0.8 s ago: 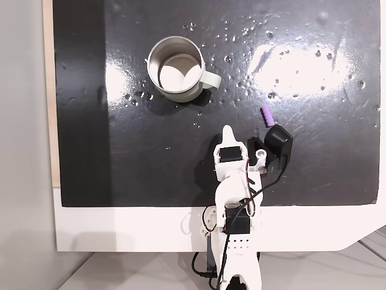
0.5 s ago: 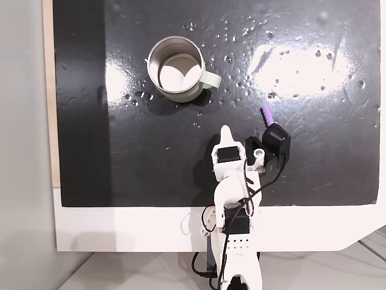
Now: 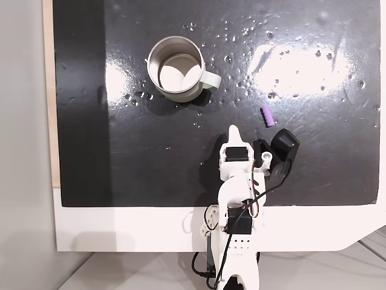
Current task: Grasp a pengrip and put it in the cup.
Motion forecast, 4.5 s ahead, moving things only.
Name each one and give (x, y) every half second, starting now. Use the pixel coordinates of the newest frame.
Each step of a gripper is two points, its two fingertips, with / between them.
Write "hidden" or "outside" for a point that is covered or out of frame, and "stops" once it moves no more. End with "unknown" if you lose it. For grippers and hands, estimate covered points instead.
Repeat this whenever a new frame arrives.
purple pen grip: (268, 116) (268, 116) hidden hidden hidden hidden hidden (250, 91) hidden hidden
gripper: (238, 127)/(238, 127) (245, 131)/(245, 131) (261, 121)/(262, 120) (266, 119)/(280, 110) (265, 123)/(278, 113) (265, 126)/(278, 115) (269, 121)/(269, 120) (262, 100)/(262, 99) (217, 58)/(218, 57) (185, 51)/(185, 51)

